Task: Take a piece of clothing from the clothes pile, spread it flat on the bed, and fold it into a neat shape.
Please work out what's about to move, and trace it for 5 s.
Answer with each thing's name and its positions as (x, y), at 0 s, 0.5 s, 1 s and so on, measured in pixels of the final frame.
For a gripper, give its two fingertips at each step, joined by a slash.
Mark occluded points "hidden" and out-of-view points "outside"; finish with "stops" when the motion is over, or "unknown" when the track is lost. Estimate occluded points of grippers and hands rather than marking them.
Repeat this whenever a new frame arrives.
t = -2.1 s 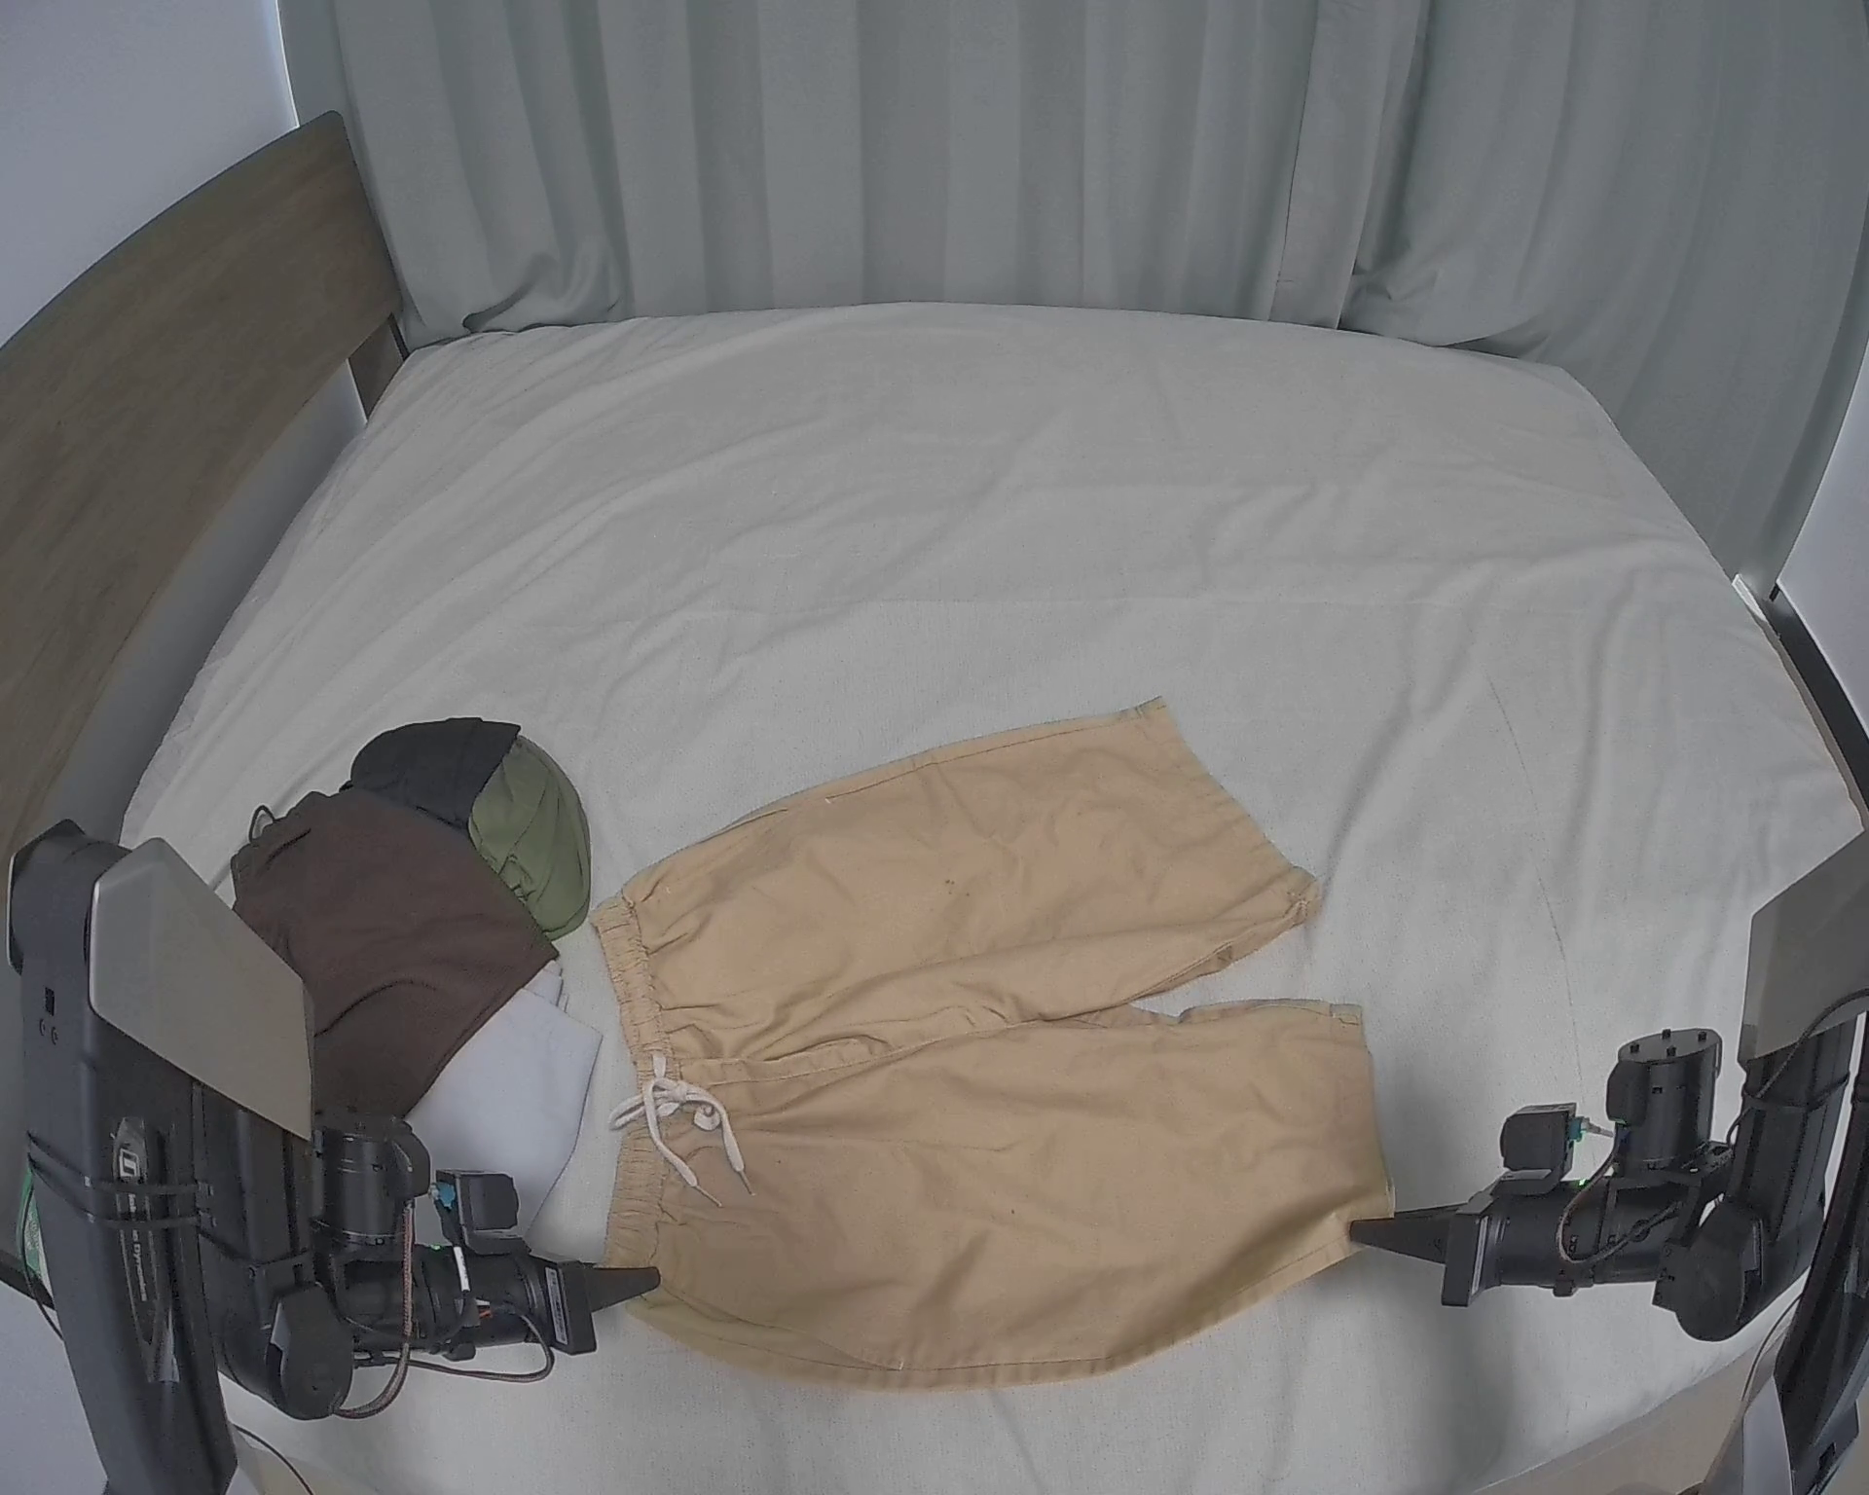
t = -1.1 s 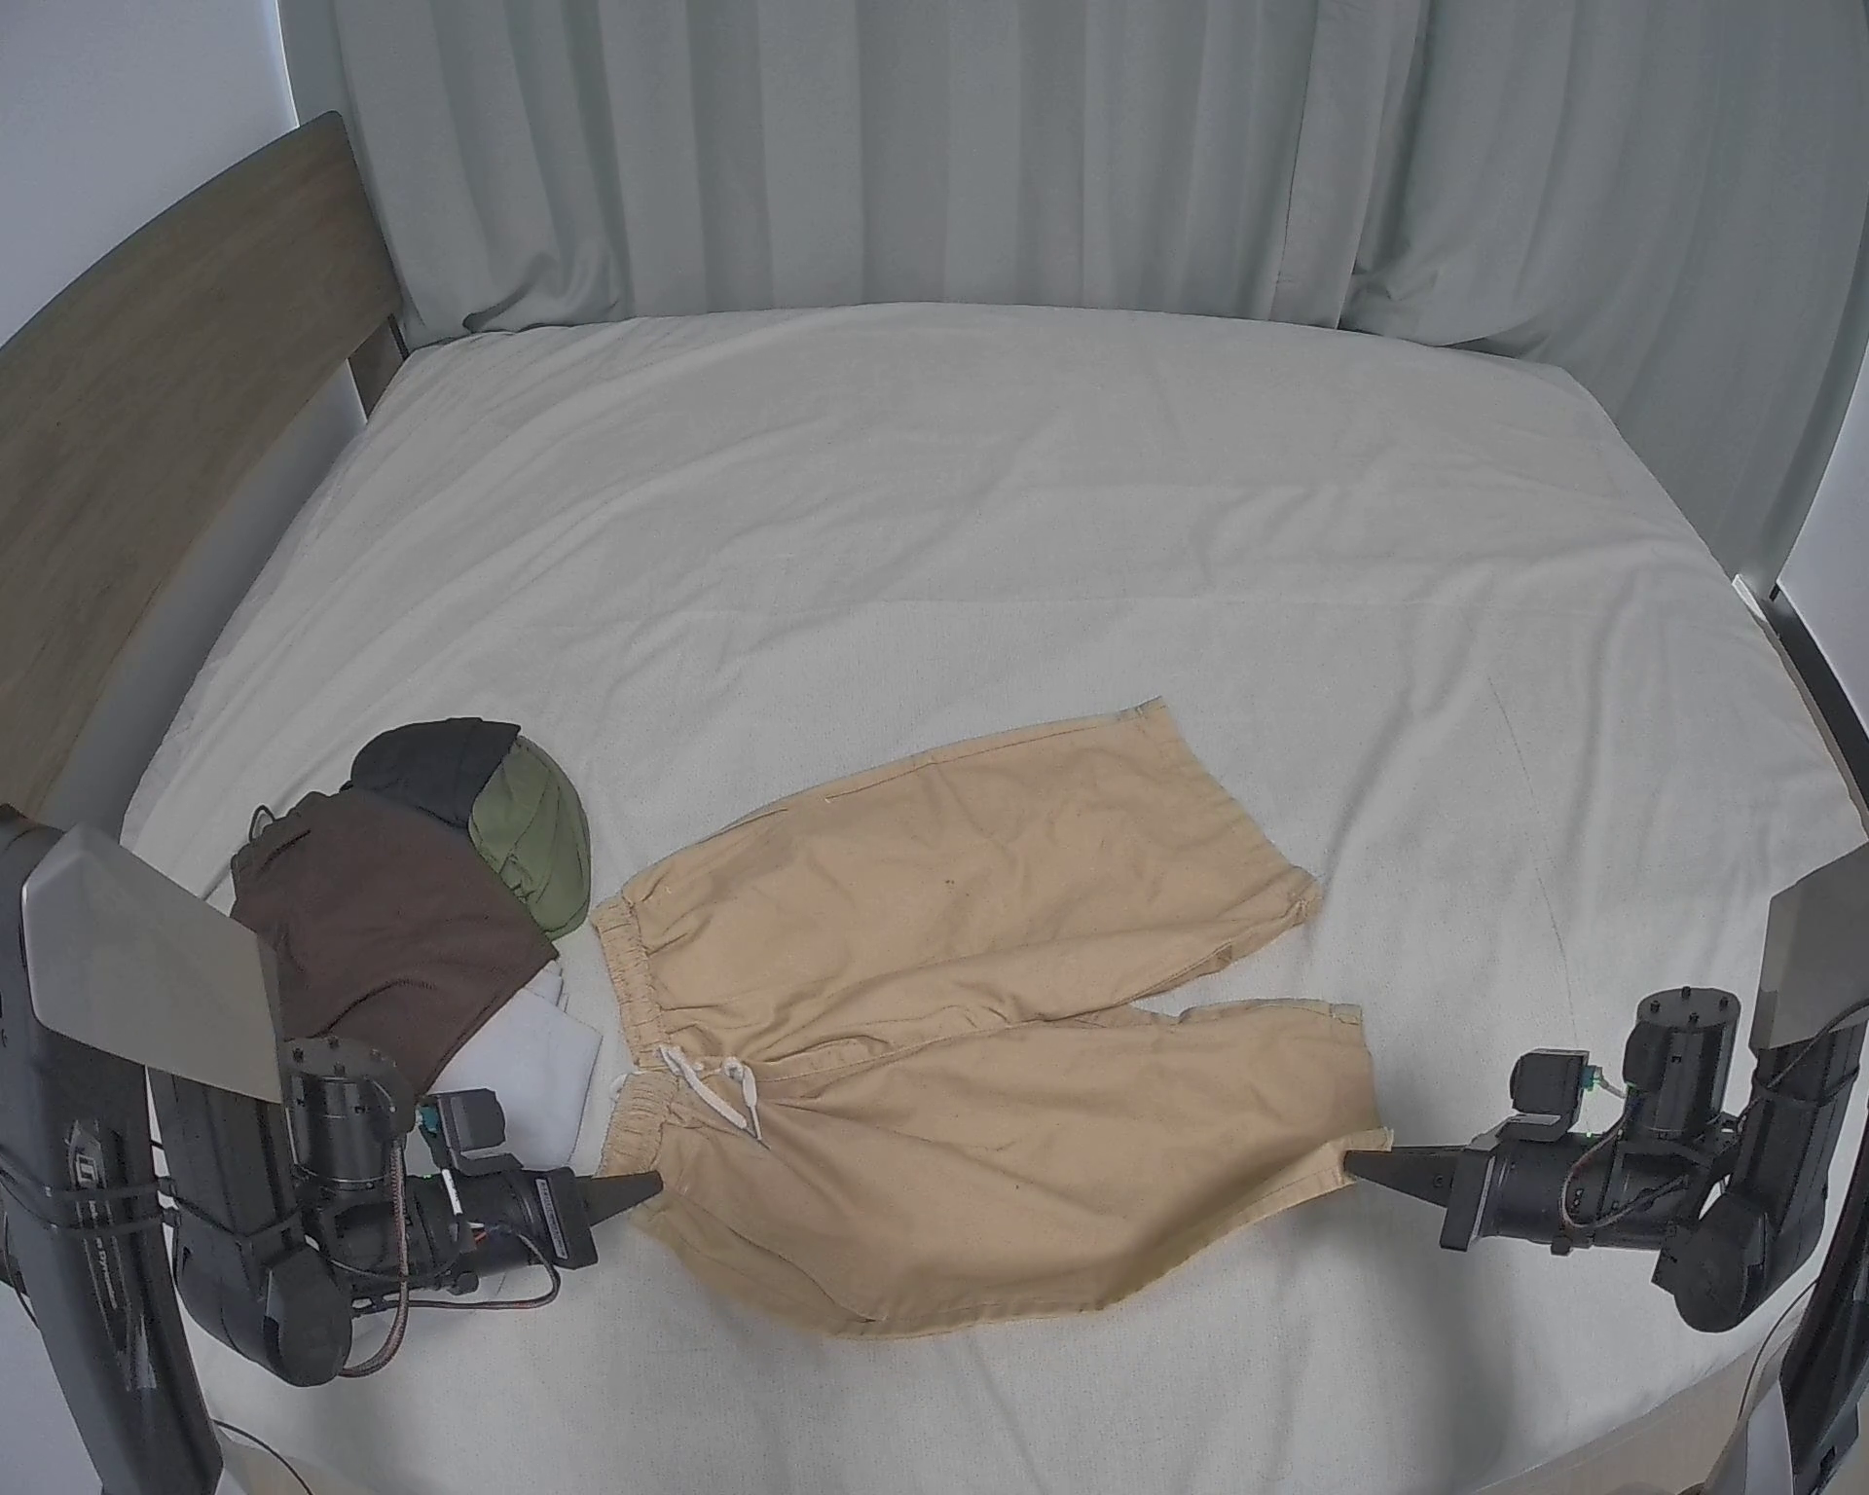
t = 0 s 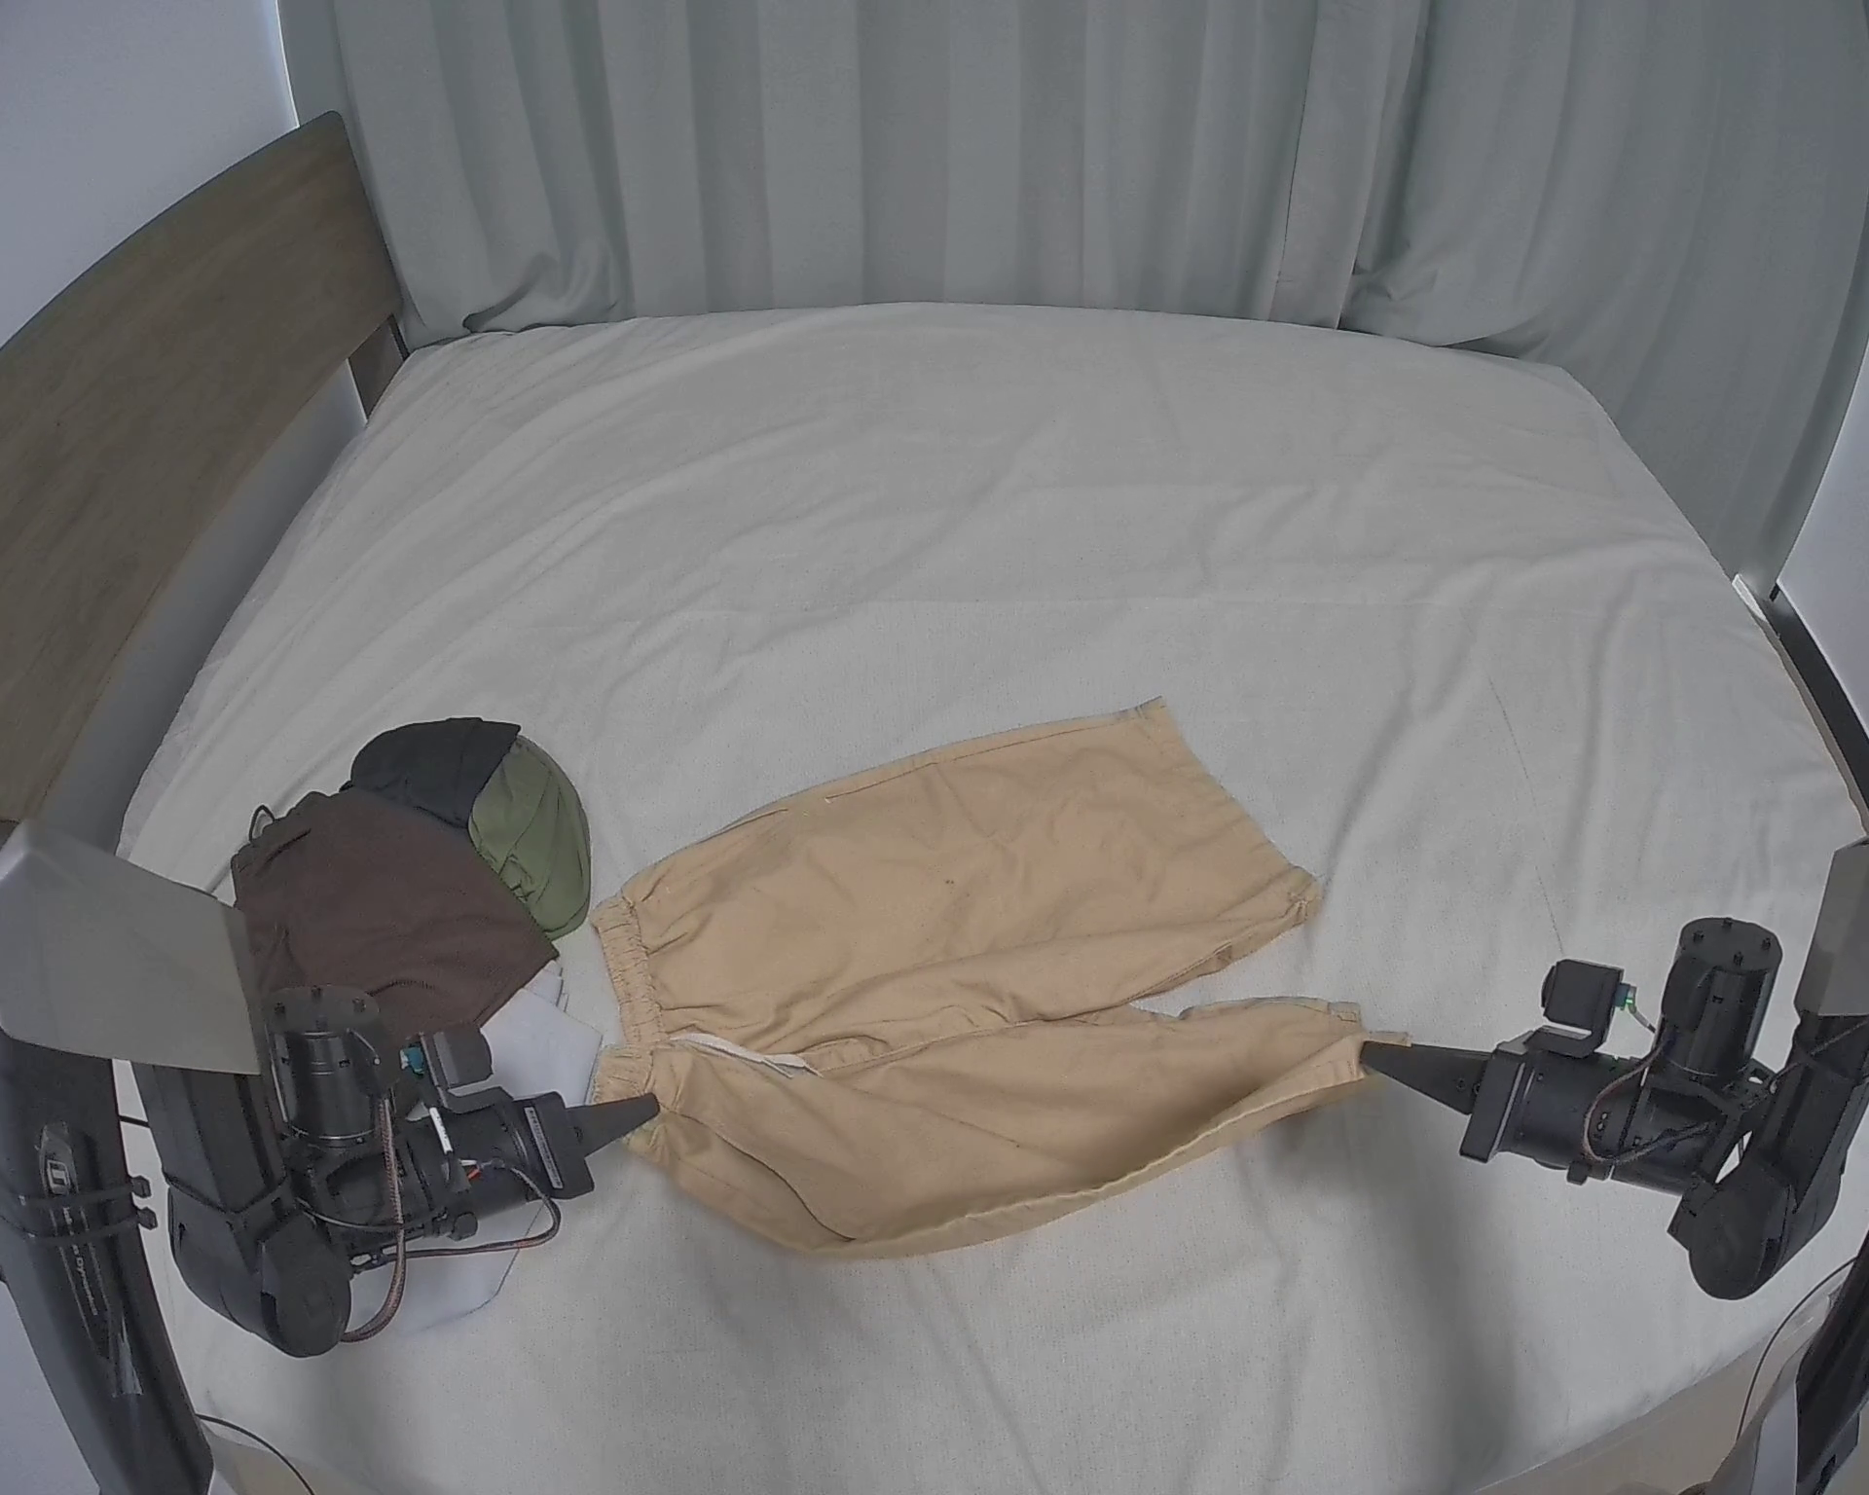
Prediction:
tan shorts: (978, 996) (978, 983) (978, 971) (980, 955) (986, 934) (990, 915) (989, 906) (988, 896) stops
robot's left gripper: (648, 1109)/(655, 1108) (645, 1087)/(652, 1086) (643, 1076)/(649, 1075) (640, 1048)/(646, 1047) (625, 992)/(632, 989) (616, 951)/(623, 948) (601, 906)/(607, 902) (602, 887)/(608, 883) (606, 894)/(613, 890) (614, 904)/(621, 900) (613, 911)/(619, 906)
robot's right gripper: (1367, 1046)/(1370, 1045) (1372, 1013)/(1375, 1012) (1369, 982)/(1372, 981) (1366, 929)/(1369, 928) (1363, 862)/(1366, 862) (1352, 793)/(1356, 793) (1329, 737)/(1332, 737) (1309, 698)/(1312, 698) (1274, 691)/(1278, 691) (1251, 713)/(1255, 713) (1245, 718)/(1248, 718)

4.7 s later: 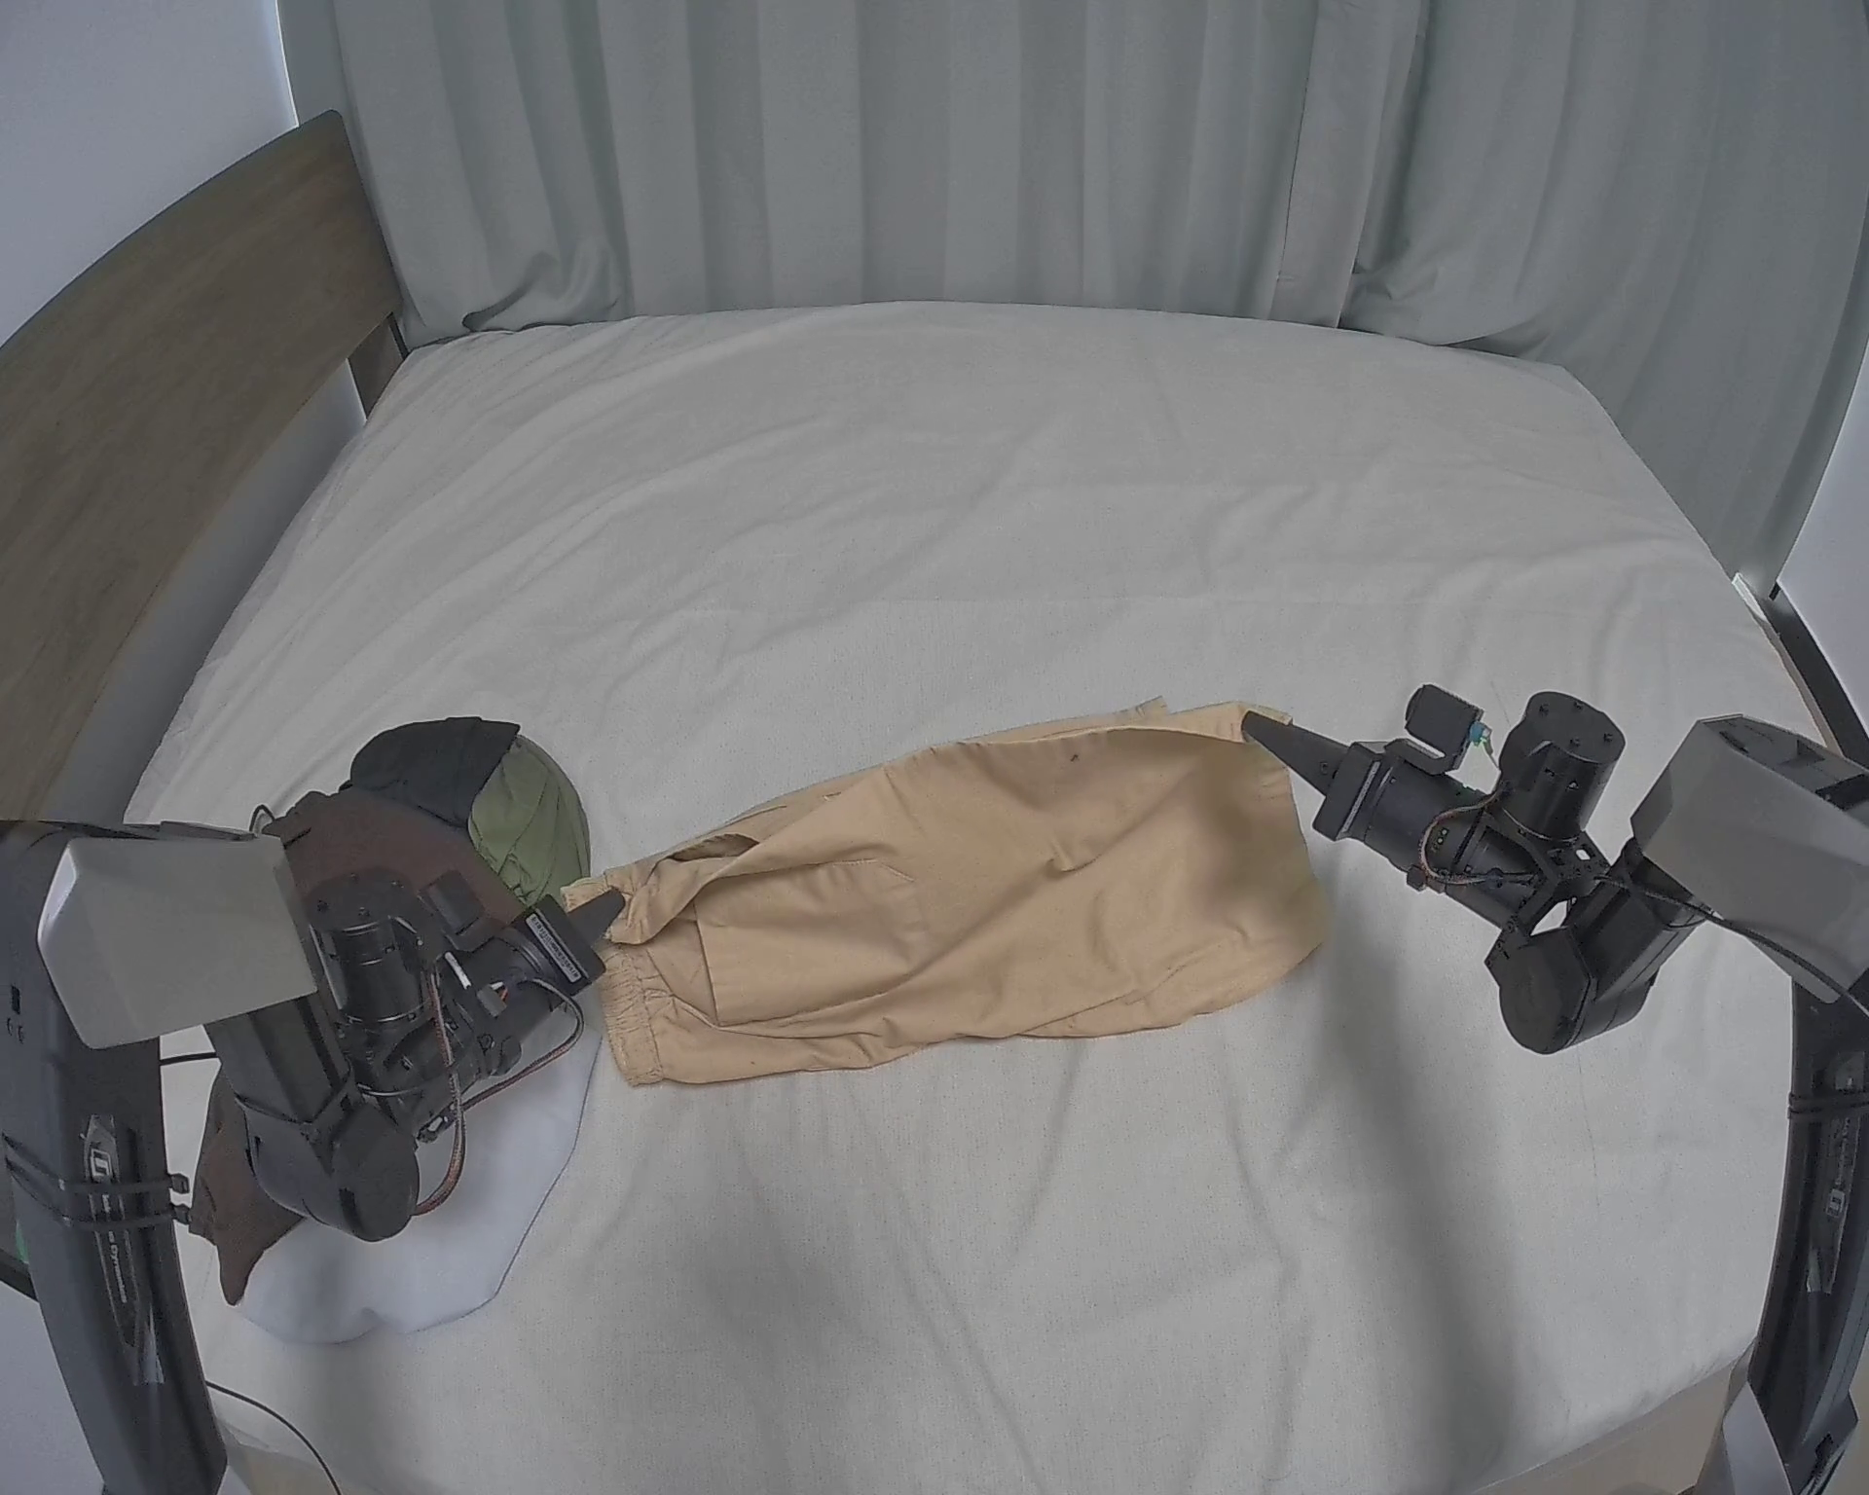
robot's left gripper: (614, 906)/(620, 902) (612, 912)/(620, 906) (572, 920)/(647, 864) (556, 882)/(630, 821) (545, 841)/(619, 779) (551, 803)/(625, 740) (560, 794)/(636, 731) (567, 798)/(644, 737) stops
robot's right gripper: (1250, 716)/(1254, 717) (1239, 716)/(1244, 716) (1204, 773)/(1266, 771) (1185, 843)/(1251, 834) (1152, 897)/(1222, 886) (1146, 956)/(1216, 942) (1137, 1023)/(1208, 1008) (1130, 1049)/(1205, 1040) (1073, 979)/(1147, 995) (1058, 960)/(1131, 983) (1087, 971)/(1104, 977)

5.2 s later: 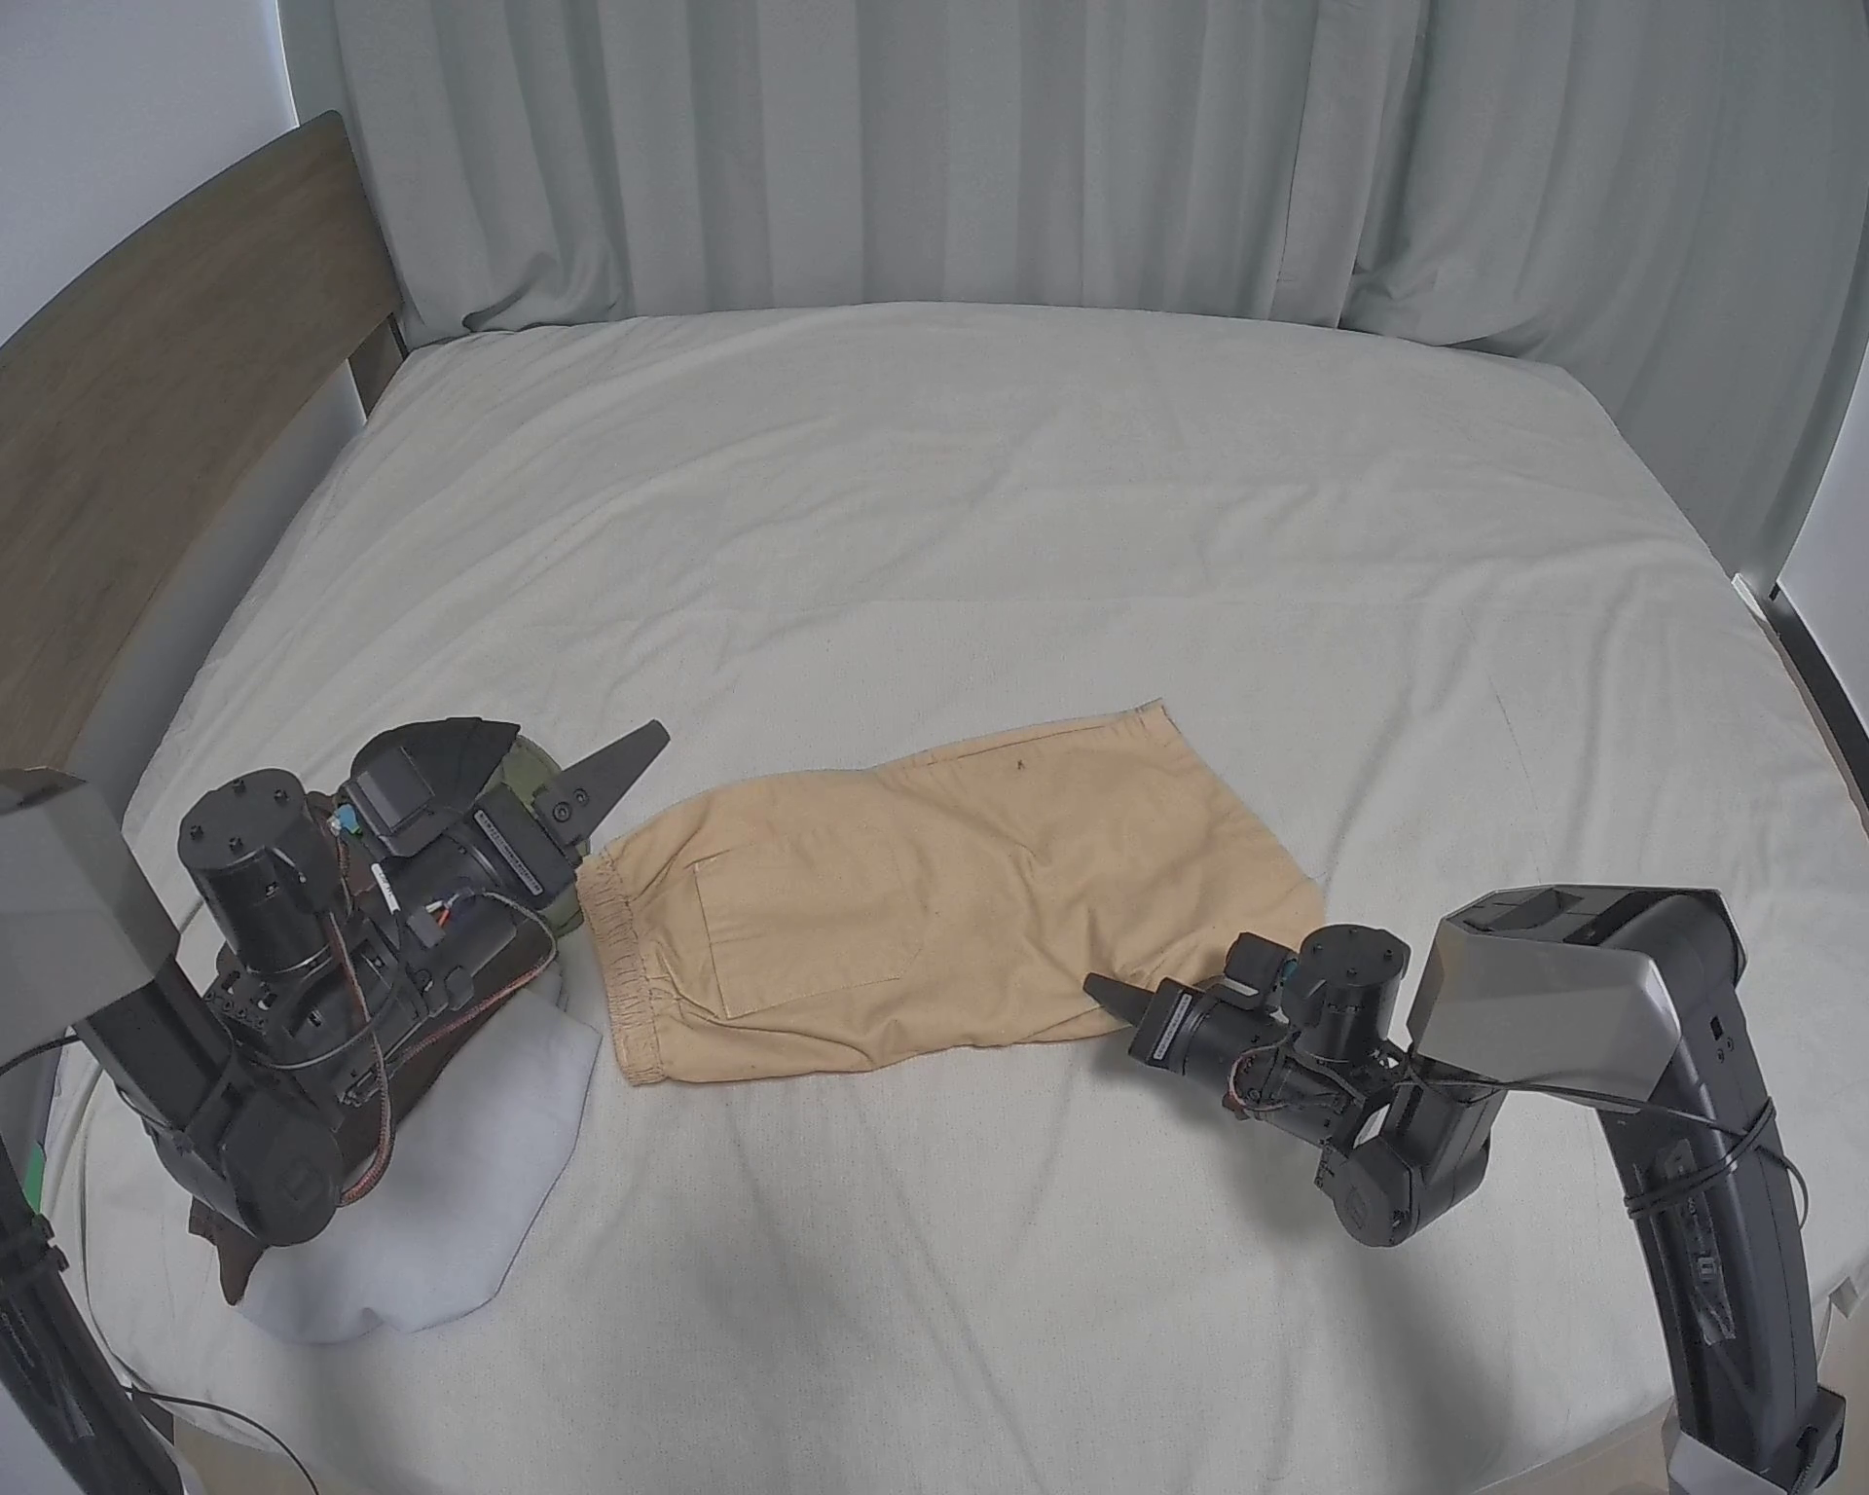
tan shorts: (958, 902) (964, 913) (981, 940) (1011, 985) (1043, 1046) (1063, 1084) stops
robot's left gripper: (584, 800)/(660, 742) (585, 801)/(661, 743) (582, 800)/(658, 741) (581, 799)/(657, 740) (582, 799)/(658, 741) (589, 800)/(665, 744) (599, 795)/(669, 747) (604, 840)/(670, 797) (607, 845)/(675, 803) (625, 871)/(694, 831) (640, 939)/(721, 917)
robot's right gripper: (1092, 974)/(1097, 976) (1101, 996)/(1106, 997) (1126, 1021)/(1131, 1022) (1164, 1078)/(1169, 1079) (1230, 1187)/(1236, 1187) (1189, 1225)/(1269, 1221) (1133, 1344)/(1230, 1309) (1097, 1224)/(1179, 1181) (1146, 1068)/(1213, 1031) (1196, 1023)/(1263, 989) (1202, 1022)/(1270, 992)

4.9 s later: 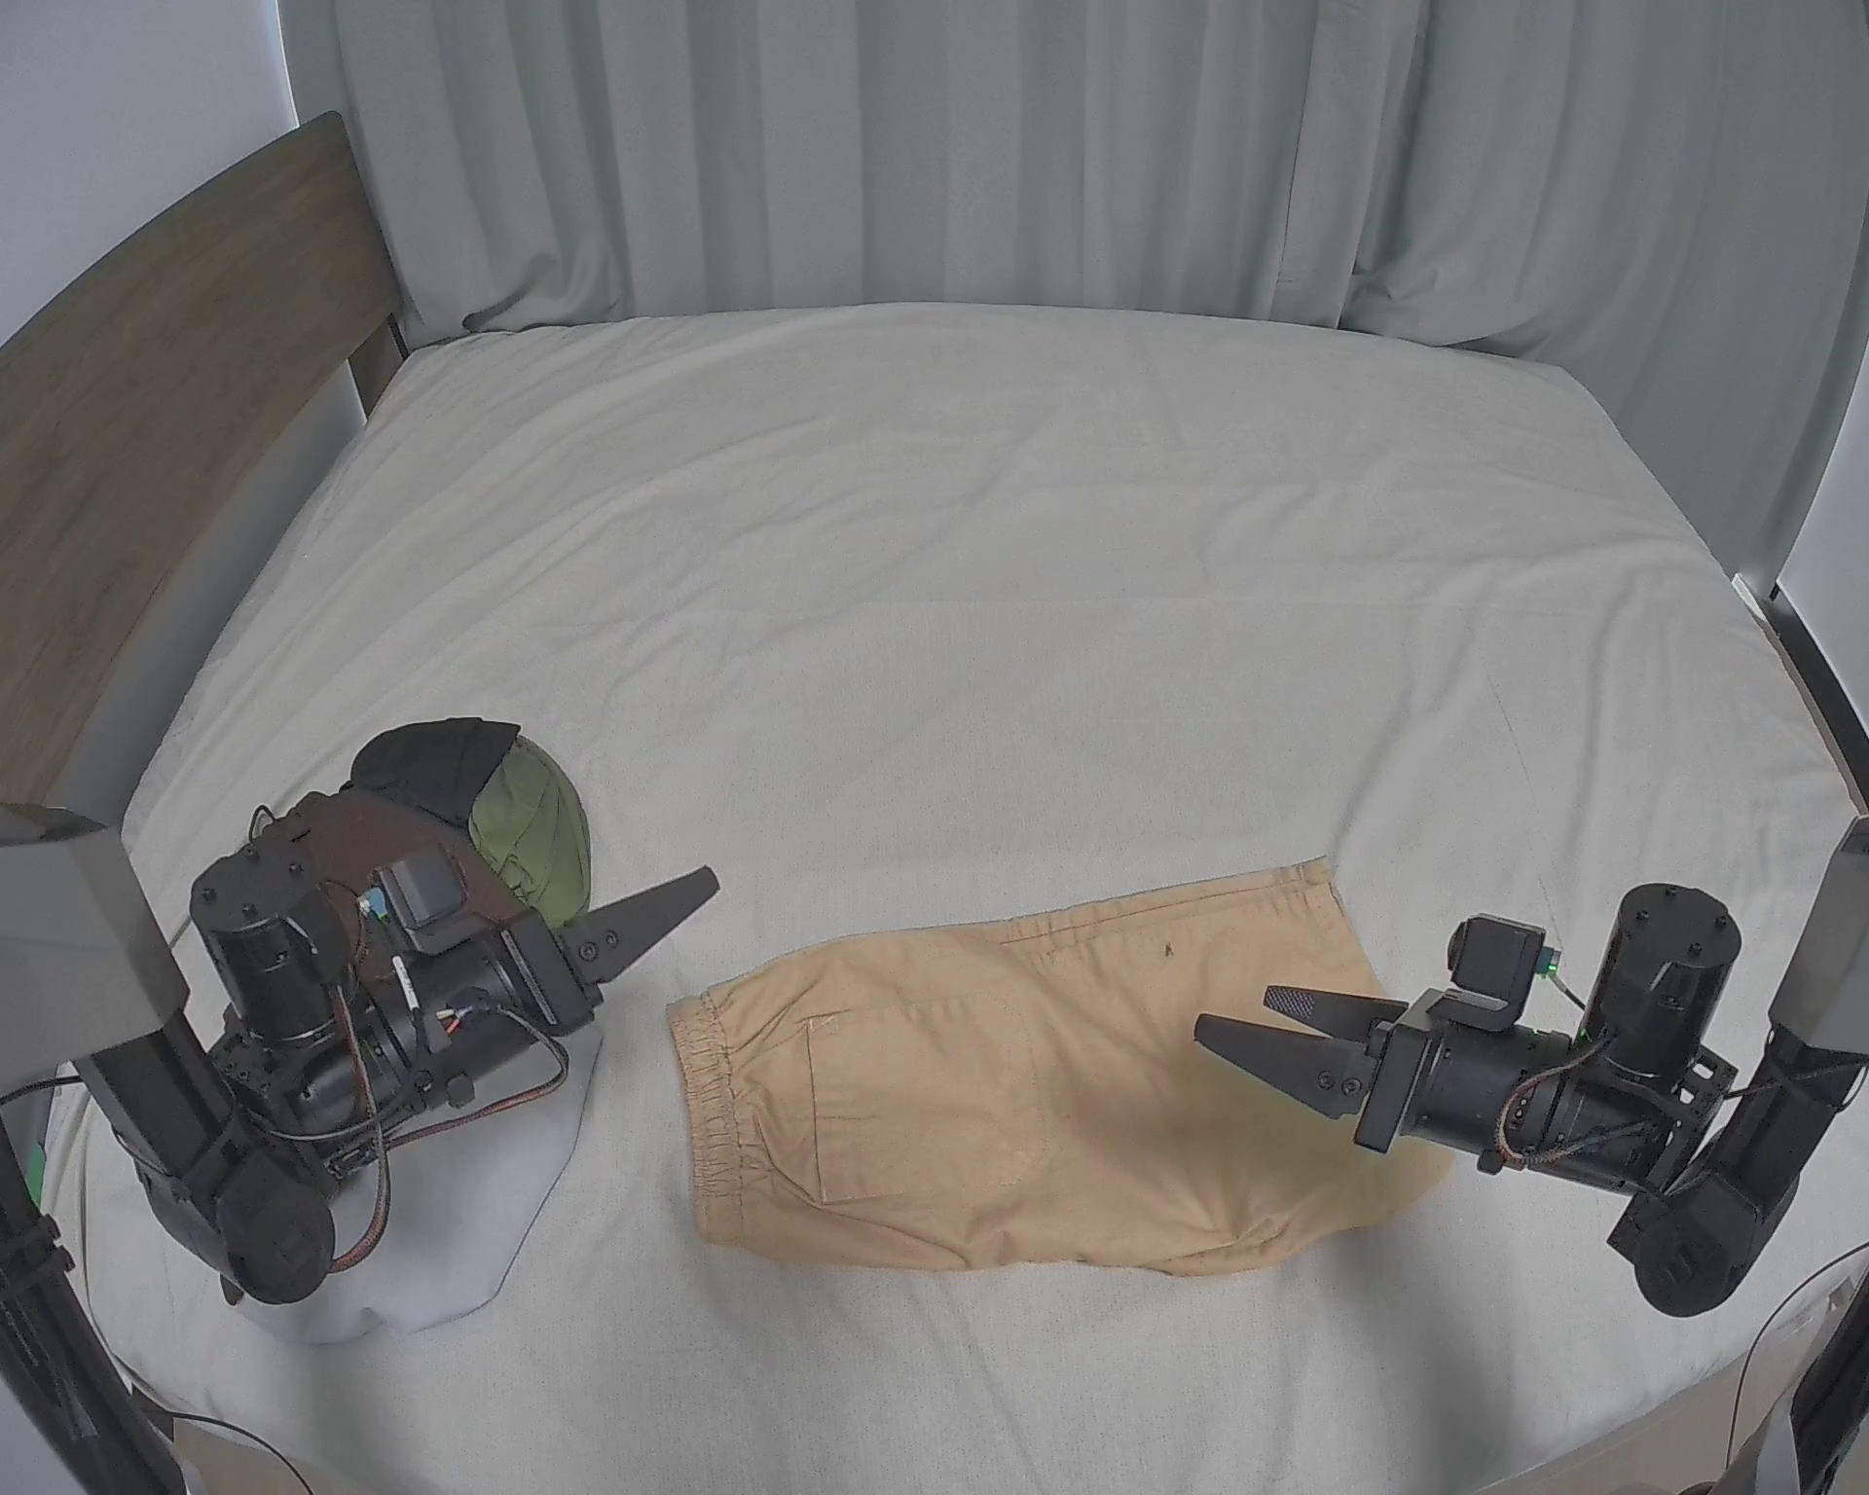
robot's left gripper: (633, 915)/(710, 887) (673, 1022)/(759, 1006) (694, 1063)/(787, 1046) (708, 1096)/(801, 1077) (673, 1093)/(764, 1071) (680, 1103)/(772, 1079) (738, 1137)/(828, 1101) (740, 1136)/(829, 1102) (776, 1124)/(787, 1119) (764, 1108)/(775, 1104) (743, 1093)/(753, 1088)
robot's right gripper: (1203, 1020)/(1270, 989) (1198, 1038)/(1267, 1009) (1188, 1061)/(1261, 1023) (1183, 1070)/(1257, 1032) (1180, 1078)/(1255, 1039) (1181, 1084)/(1256, 1046) stops

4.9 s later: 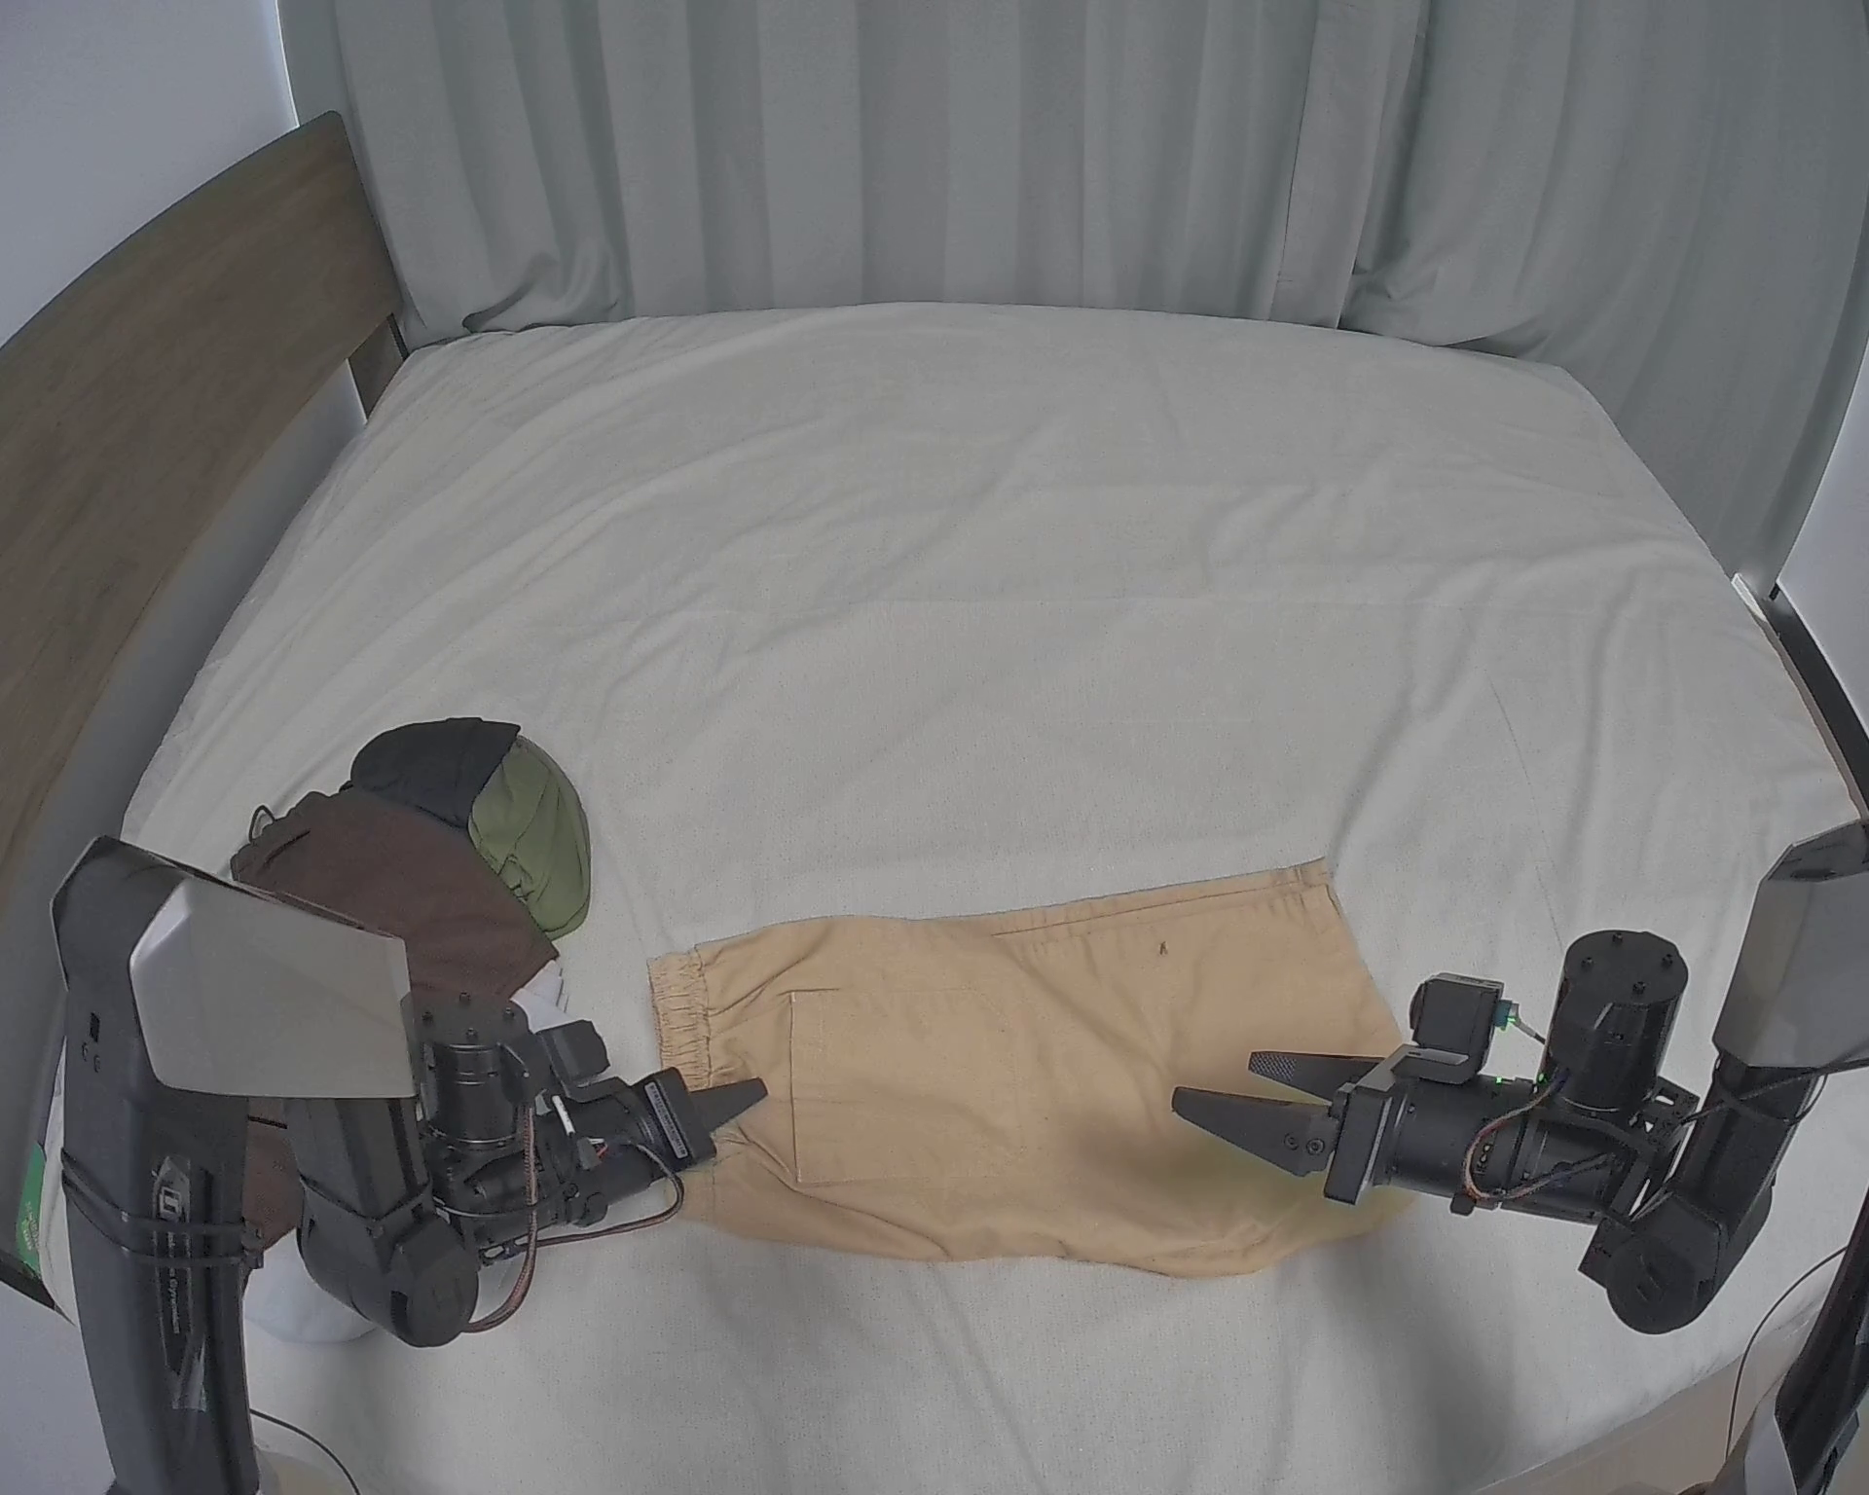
tan shorts: (1043, 1077) (1017, 1074) (996, 1072) (978, 1080) (946, 1089) (934, 1093) (936, 1095) (958, 1090) (981, 1084) (1001, 1080) (1023, 1078)
robot's left gripper: (751, 1095)/(761, 1090) (717, 1077)/(727, 1072) (701, 1064)/(710, 1058) (681, 1076)/(689, 1071) (635, 1073)/(644, 1069) (614, 1079)/(622, 1076) (654, 1064)/(663, 1061) (708, 1036)/(716, 1033) (765, 1025)/(773, 1022) (812, 1019)/(820, 1016) (853, 1012)/(862, 1009)

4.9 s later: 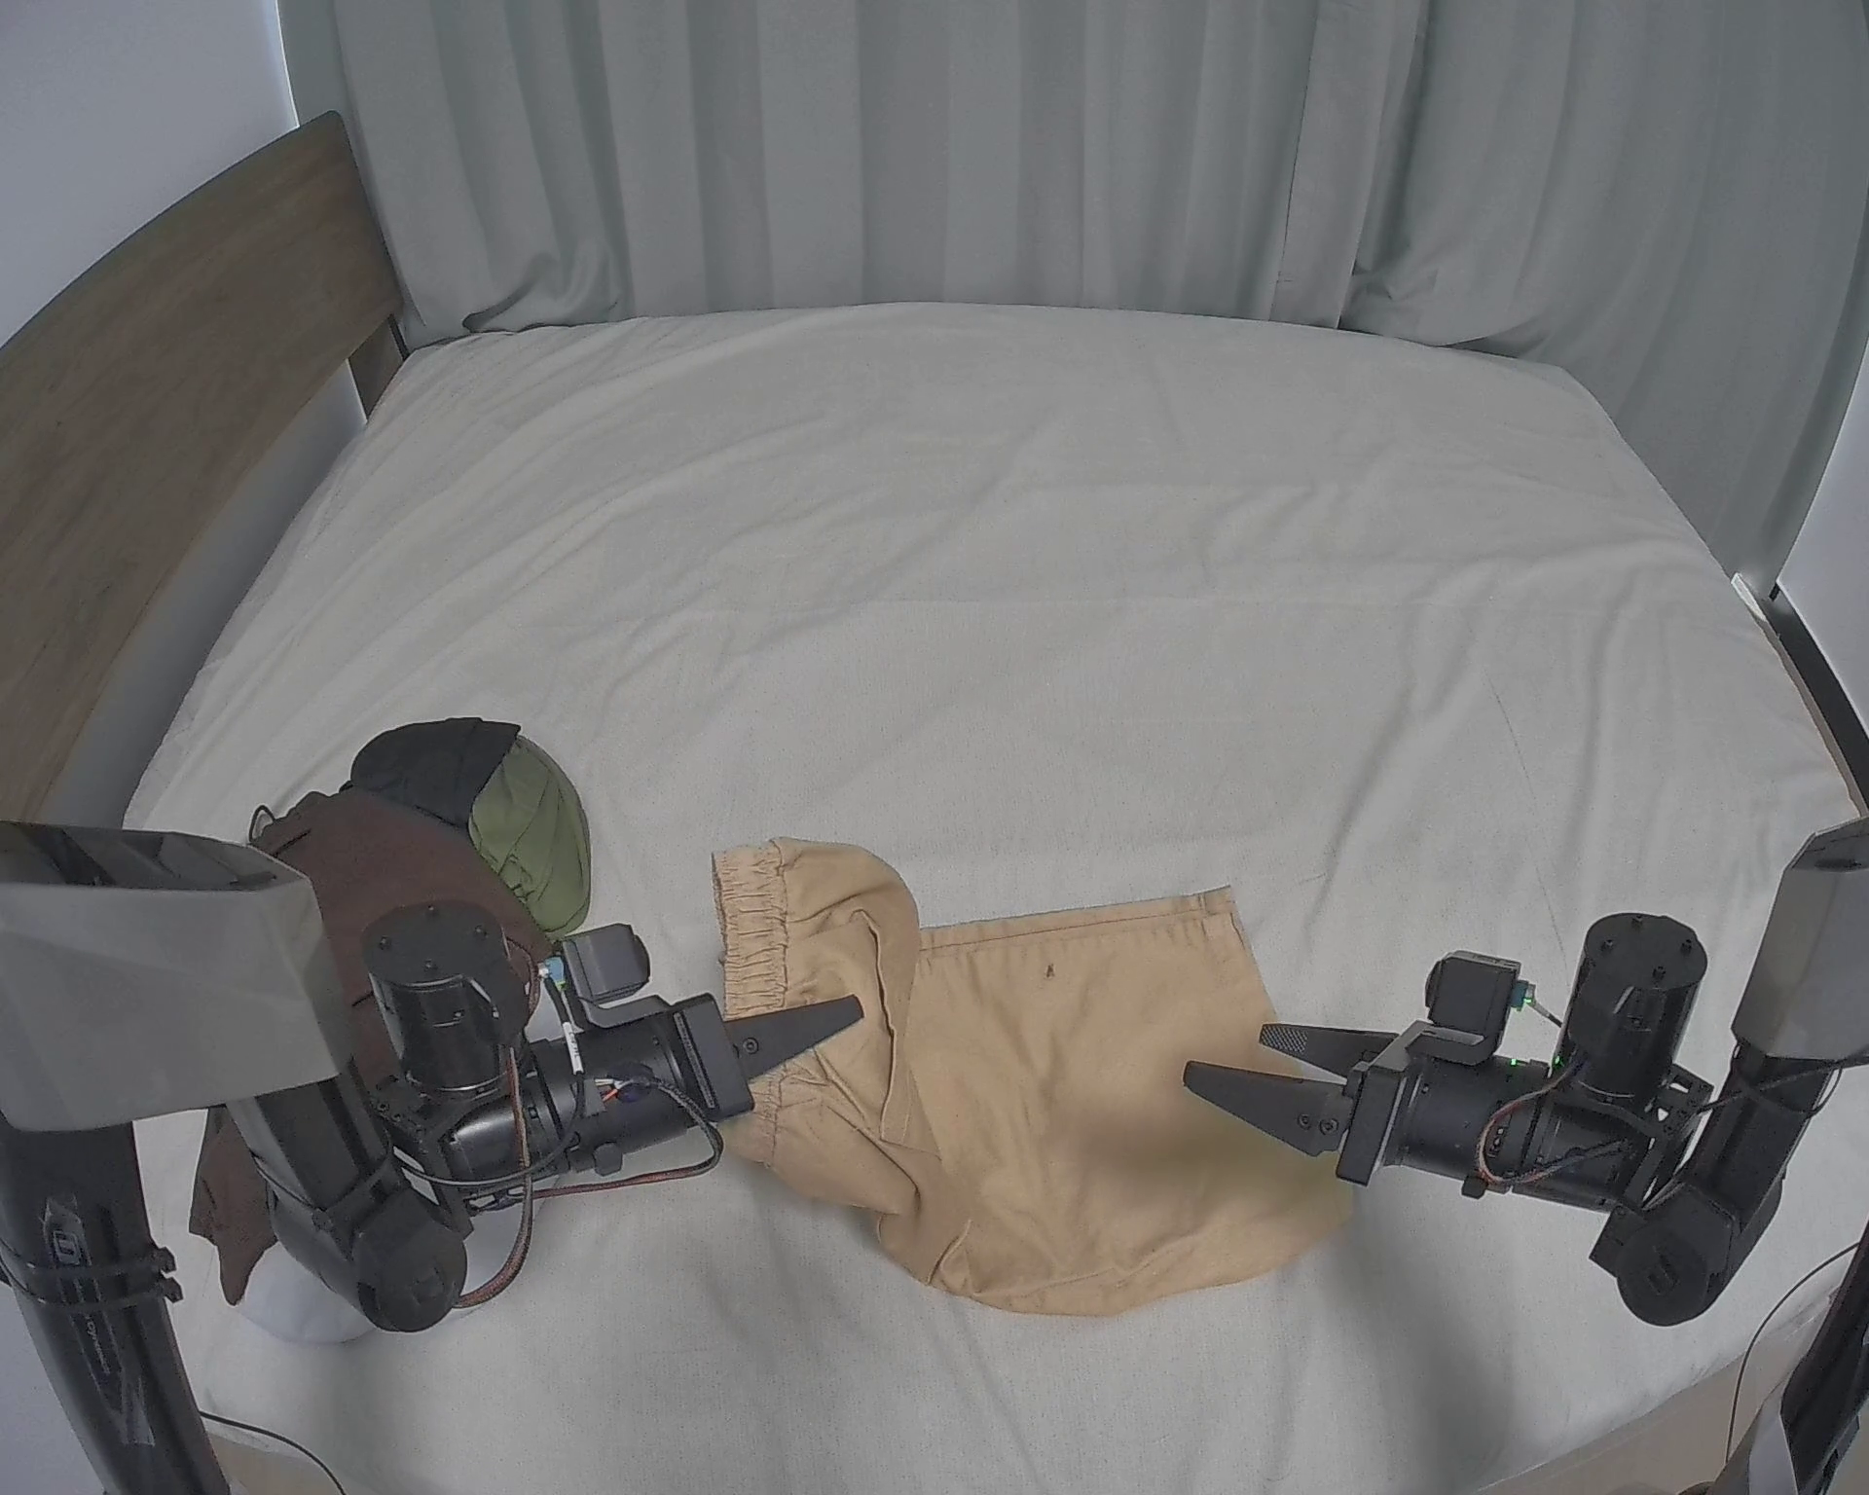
tan shorts: (1016, 1077) (1053, 1079) (1089, 1080) (1107, 1098) (1116, 1104) (1123, 1107) stops
robot's left gripper: (847, 1015)/(855, 1012) (925, 992)/(933, 985) (1014, 1004)/(1022, 997) (1080, 1020)/(1089, 1014) (1128, 1053)/(1137, 1048) (1128, 1074)/(1153, 1062) (1087, 1076)/(1174, 1050) (995, 1030)/(1085, 998) (836, 940)/(948, 970) (739, 926)/(839, 1051) (683, 937)/(781, 1055)
robot's right gripper: (1191, 1067)/(1266, 1028) (1199, 1038)/(1273, 1003) (1217, 985)/(1289, 956) (1221, 960)/(1293, 937) (1222, 958)/(1294, 935) (1226, 954)/(1298, 932) (1223, 963)/(1295, 941) (1204, 1001)/(1280, 980) (1202, 1017)/(1279, 995) (1204, 1028)/(1281, 1005) (1193, 1095)/(1273, 1071)

